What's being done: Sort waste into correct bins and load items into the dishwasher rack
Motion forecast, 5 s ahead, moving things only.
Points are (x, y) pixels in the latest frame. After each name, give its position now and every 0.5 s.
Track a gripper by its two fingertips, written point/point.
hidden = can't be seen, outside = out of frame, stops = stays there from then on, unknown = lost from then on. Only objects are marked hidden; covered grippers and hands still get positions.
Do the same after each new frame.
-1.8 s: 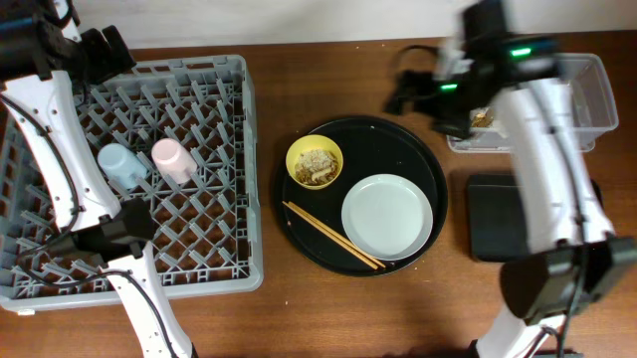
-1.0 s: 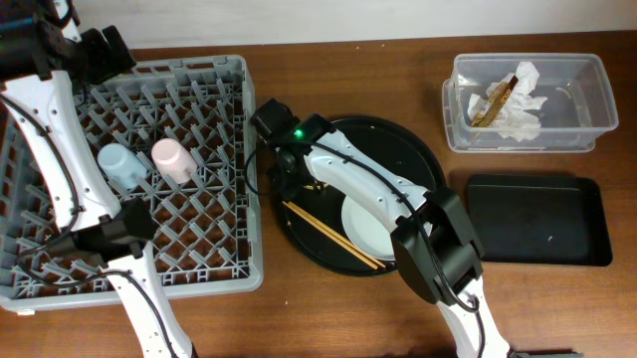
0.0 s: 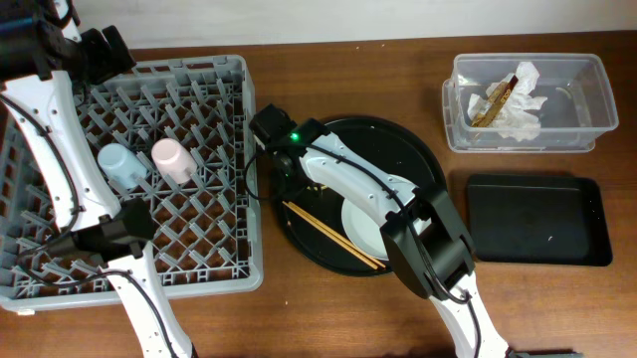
yellow bowl: (315, 162) (379, 159) (442, 156) (499, 159) (528, 189) (547, 202) (545, 205) (558, 202) (561, 201) (562, 197) (551, 198)
food scraps: hidden hidden hidden (493, 155) hidden hidden (550, 221) (558, 230) (568, 229) (564, 231) (562, 230)
robot's right gripper: (297, 184)/(297, 184) (314, 176)/(314, 176) (392, 142)/(392, 142) (488, 137)/(488, 137) (521, 164)/(521, 164) (554, 179)/(554, 179) (553, 174)/(553, 174) (577, 177)/(577, 177) (581, 176)/(581, 176) (583, 173)/(583, 173) (570, 172)/(570, 173)

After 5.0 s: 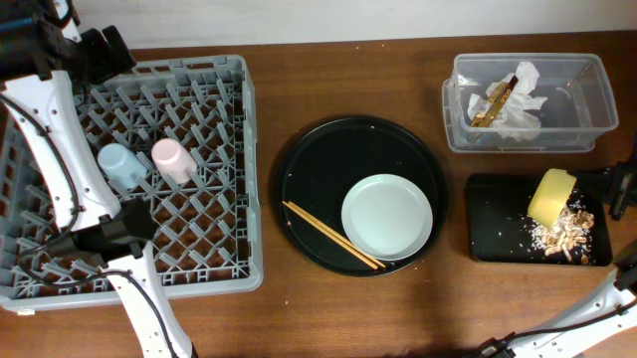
yellow bowl: (551, 198) (556, 190) (554, 188) (552, 196) (544, 200) (542, 198) (564, 183) (565, 180) (551, 177) (525, 160) (477, 142)
robot's right gripper: (570, 172)/(570, 173) (574, 167)/(574, 167) (574, 165)/(574, 165) (569, 174)/(569, 174) (562, 177)/(562, 177) (572, 181)/(572, 181) (598, 164)/(598, 164) (598, 164)/(598, 164) (587, 161)/(586, 161) (592, 155)/(592, 155) (444, 101)/(444, 101)

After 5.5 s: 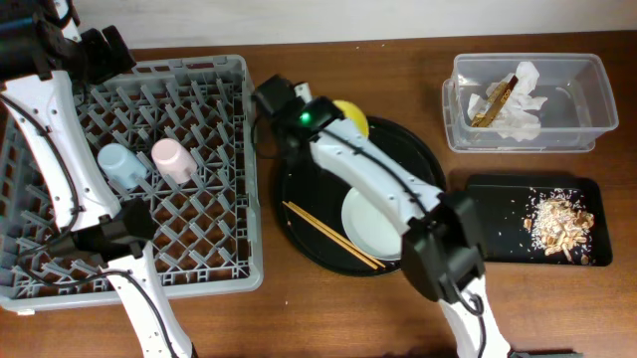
yellow bowl: (341, 123) (318, 154) (318, 154) (318, 154) (318, 154) (318, 154) (318, 154) (318, 154) (317, 148) (257, 105) (152, 110)
robot's left gripper: (80, 85)/(129, 59) (80, 85)/(129, 59) (80, 85)/(129, 59) (80, 85)/(129, 59) (130, 73)/(166, 42) (291, 86)/(338, 85) (324, 141)/(357, 153) (330, 168)/(346, 174) (339, 169)/(339, 169) (286, 96)/(286, 96) (161, 86)/(161, 86)
robot's right gripper: (311, 141)/(311, 141) (299, 169)/(312, 164) (383, 100)/(438, 103) (573, 96)/(624, 128) (597, 103)/outside stops

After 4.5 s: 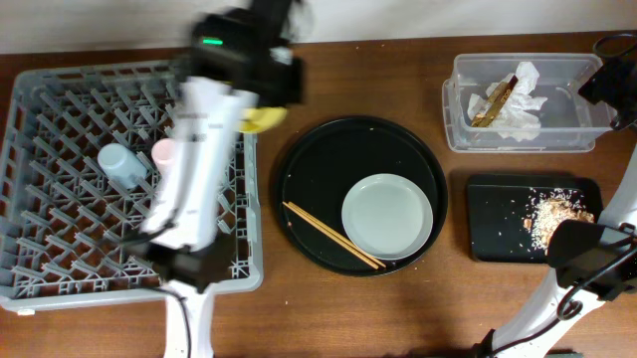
yellow bowl: (257, 105) (152, 110) (134, 160) (138, 176) (139, 183) (139, 183) (139, 183) (139, 183) (138, 185) (135, 189) (122, 202)
robot's left gripper: (286, 96)/(286, 96) (161, 86)/(161, 86) (126, 133)/(126, 133) (124, 159)/(124, 159) (110, 178)/(107, 162) (62, 205)/(55, 181) (132, 135)/(132, 135) (168, 140)/(168, 140) (163, 149)/(163, 149) (139, 157)/(139, 157) (168, 155)/(168, 155)

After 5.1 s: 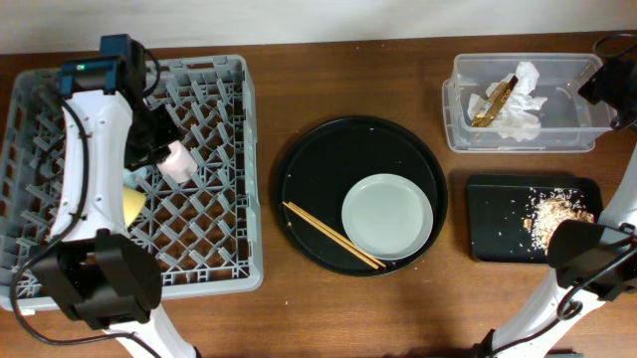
yellow bowl: (117, 206) (117, 212) (118, 216) (119, 219) (119, 223) (122, 223) (125, 223) stops
robot's left gripper: (163, 161)/(163, 161) (101, 184)/(101, 184) (89, 197)/(89, 197) (113, 214)/(113, 214) (122, 208)/(122, 208) (111, 220)/(111, 220) (133, 209)/(133, 209) (198, 151)/(222, 142) (330, 156)/(368, 162) (330, 184)/(350, 189) (340, 201)/(356, 205)

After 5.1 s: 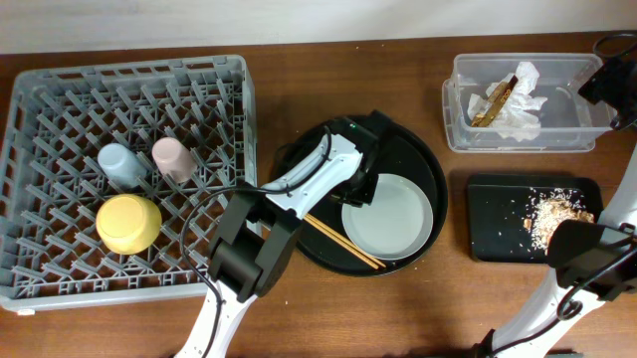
pale grey plate: (387, 217) (389, 193) hidden hidden (189, 81) (193, 90) (195, 93) stops
wooden chopstick: (336, 235) (343, 237) (343, 237) (343, 237) (343, 237) (343, 237) (343, 237) (343, 237) (343, 237) (346, 237) (349, 237)
wooden chopstick: (330, 235) (336, 238) (336, 238) (336, 238) (336, 238) (336, 238) (336, 238) (336, 238) (336, 238) (339, 239) (342, 240)
robot's left gripper: (345, 202)/(355, 204) (351, 183)/(351, 183) (219, 69)/(219, 69) (125, 50)/(125, 50) (145, 83)/(145, 83) (143, 87)/(175, 87) (213, 111)/(257, 102) (312, 200)/(343, 192) (326, 229)/(340, 219) (334, 230)/(345, 221) (341, 235)/(350, 227)

